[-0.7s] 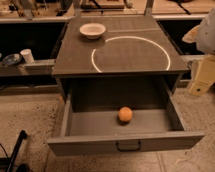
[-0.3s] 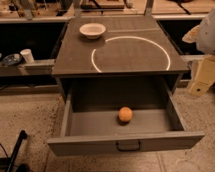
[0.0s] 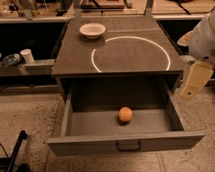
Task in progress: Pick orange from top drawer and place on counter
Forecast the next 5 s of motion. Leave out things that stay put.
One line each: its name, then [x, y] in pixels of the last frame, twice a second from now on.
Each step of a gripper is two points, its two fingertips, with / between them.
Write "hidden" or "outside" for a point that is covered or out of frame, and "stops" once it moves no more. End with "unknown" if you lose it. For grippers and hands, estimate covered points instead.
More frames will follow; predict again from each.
orange: [125, 115] [125, 115] [125, 115] [125, 115] [125, 115] [125, 115] [125, 115] [125, 114] [125, 111] [130, 102] [137, 84]
robot gripper: [183, 99]/[178, 43] [153, 116]/[153, 69] [139, 124]/[140, 80] [132, 127]/[133, 85] [126, 130]/[127, 90] [122, 128]/[124, 91] [122, 129]/[123, 95] [122, 126]/[123, 99] [120, 119]/[121, 104] [125, 112]/[124, 95] [133, 94]/[129, 77]

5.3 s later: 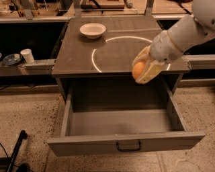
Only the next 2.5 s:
orange: [141, 71] [135, 49] [128, 37] [126, 44] [124, 47] [123, 47]
robot gripper: [138, 82]/[133, 65] [130, 57]/[129, 42] [120, 41]/[125, 31] [118, 49]/[123, 39] [115, 56]/[122, 42] [113, 59]/[123, 41]

